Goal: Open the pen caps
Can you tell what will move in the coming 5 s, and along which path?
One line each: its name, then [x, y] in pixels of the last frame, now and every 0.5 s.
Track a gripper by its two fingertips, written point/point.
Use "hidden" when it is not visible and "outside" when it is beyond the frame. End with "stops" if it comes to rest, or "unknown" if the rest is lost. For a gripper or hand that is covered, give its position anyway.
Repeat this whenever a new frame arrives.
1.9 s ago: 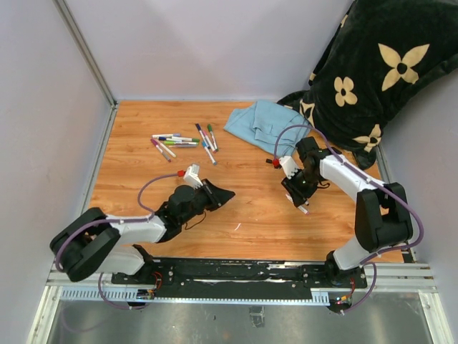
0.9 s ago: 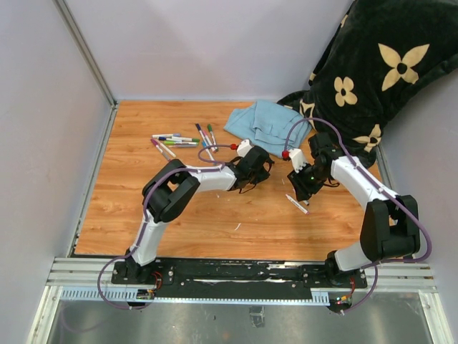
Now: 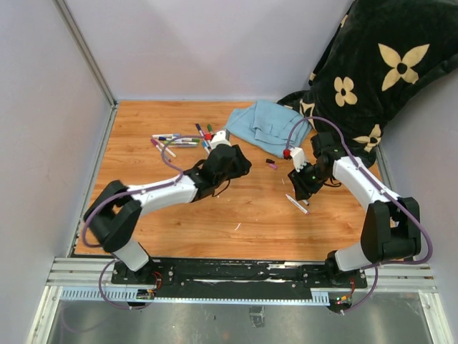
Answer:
robot's left gripper: [241, 165]/[250, 163] [202, 184]/[220, 185] [191, 190]/[211, 190] [188, 190]/[210, 191] [174, 184]/[196, 181] [168, 179]/[189, 174] [166, 173]/[186, 166] [161, 176]/[182, 168] [157, 177]/[179, 169] stops

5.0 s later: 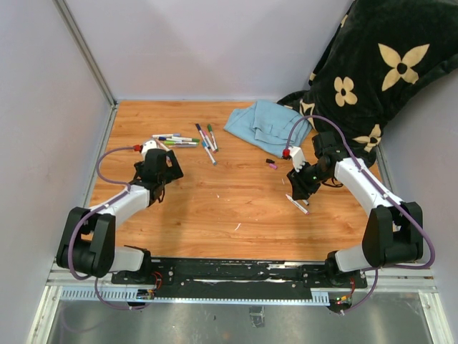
white pen with magenta ends: [161, 150] hidden hidden [161, 150] [161, 150] hidden hidden [179, 183] [196, 205] stops
magenta pen cap: hidden hidden hidden hidden hidden hidden hidden [178, 171] [196, 192] hidden hidden
robot's left gripper: [155, 177]/[176, 168] [154, 174]/[176, 166] [156, 160]/[170, 154] [157, 151]/[165, 148] [158, 155]/[166, 152] [161, 156]/[166, 155] [161, 167]/[163, 166] [183, 191]/[185, 190] [195, 211]/[197, 211] [189, 206]/[203, 205] [191, 192]/[199, 192]

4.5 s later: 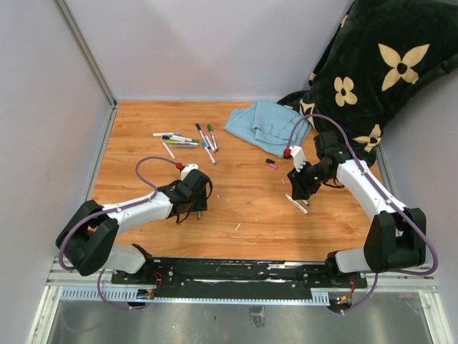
white pen with magenta ends: [199, 204] [199, 204] [198, 204] [198, 204] [213, 192] [235, 195] [250, 186] [256, 181] [257, 184] [258, 187] [259, 190]
magenta pen cap: hidden hidden hidden hidden [216, 177] [236, 179] [249, 170] [254, 165] [254, 169] [254, 174] [254, 178]
robot's left gripper: [189, 205]/[203, 204] [191, 192]/[199, 192] [195, 196]/[200, 196] [199, 197]/[200, 197] [214, 186]/[215, 186] [236, 189]/[237, 190] [251, 180]/[252, 180] [257, 175]/[258, 175] [243, 174]/[255, 180] [243, 177]/[252, 188] [241, 174]/[251, 186]
robot's right gripper: [293, 198]/[298, 191] [293, 198]/[298, 191] [293, 198]/[298, 191] [288, 196]/[292, 189] [278, 177]/[285, 158] [269, 188]/[273, 173] [257, 194]/[262, 180] [252, 191]/[255, 185] [253, 191]/[253, 190] [255, 198]/[255, 196] [256, 199]/[256, 197]

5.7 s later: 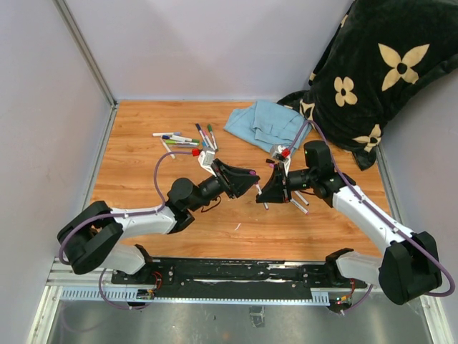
white pen with magenta ends: [259, 190] [258, 188] [267, 186] [289, 204] [293, 210] stops
magenta pen cap: [254, 176] [244, 163] [208, 135] [204, 175] [203, 181] [204, 184] [214, 194] [231, 196] [246, 193] [259, 185] hidden
robot's left gripper: [255, 171]/[259, 175] [246, 160]/[247, 161] [211, 130]/[212, 130] [205, 172]/[206, 172] [204, 178]/[204, 178] [205, 181]/[205, 181] [216, 192]/[216, 192] [233, 194]/[234, 194] [248, 190]/[248, 189] [259, 182]/[259, 182] [265, 177]/[266, 176]
robot's right gripper: [256, 199]/[256, 198] [255, 196]/[255, 194] [264, 193]/[265, 191] [291, 210]/[291, 209] [295, 215]/[297, 213] [295, 215]/[298, 212] [293, 213]/[297, 209] [293, 209]/[296, 205] [293, 207]/[297, 202] stops

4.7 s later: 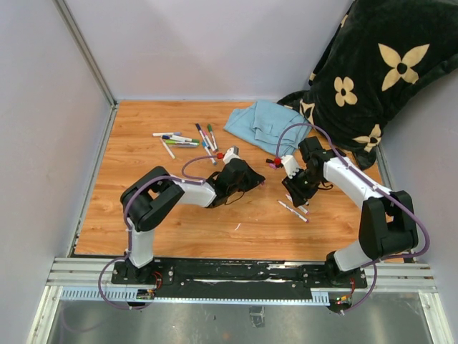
magenta pen cap: [262, 181] hidden [275, 172] stops
robot's left gripper: [262, 179]/[263, 178] [266, 176]/[267, 175] [261, 175]/[267, 171] [246, 168]/[253, 165] [202, 184]/[222, 185] [183, 179]/[204, 177] [192, 156]/[213, 152] [168, 158]/[187, 151] [163, 151]/[169, 148] [165, 153]/[171, 150] [165, 157]/[168, 156]

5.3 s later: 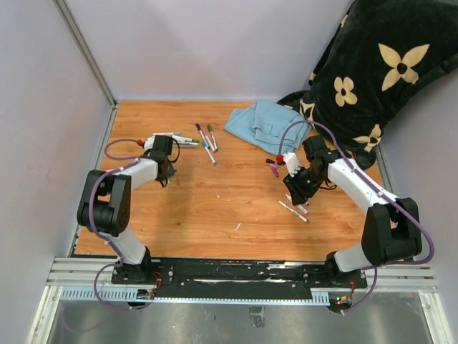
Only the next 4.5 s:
white pen with pale peach cap: hidden [195, 194] [207, 203] [208, 202] [209, 202] [209, 202] [209, 202] [209, 202] [215, 199] [228, 197]
robot's left gripper: [165, 176]/[167, 175] [200, 201]/[202, 200] [207, 208]/[210, 207] [206, 205]/[214, 205] [201, 194]/[214, 194] [208, 188]/[214, 188] [208, 189]/[213, 189] [211, 189]/[213, 189] [217, 183]/[219, 183] [229, 183]/[230, 183]
robot's right gripper: [294, 204]/[299, 198] [294, 203]/[299, 197] [294, 203]/[299, 197] [293, 203]/[299, 197] [293, 203]/[298, 197] [293, 203]/[298, 197] [293, 203]/[298, 197] [288, 198]/[293, 191] [271, 185]/[278, 167] [262, 194]/[268, 180]

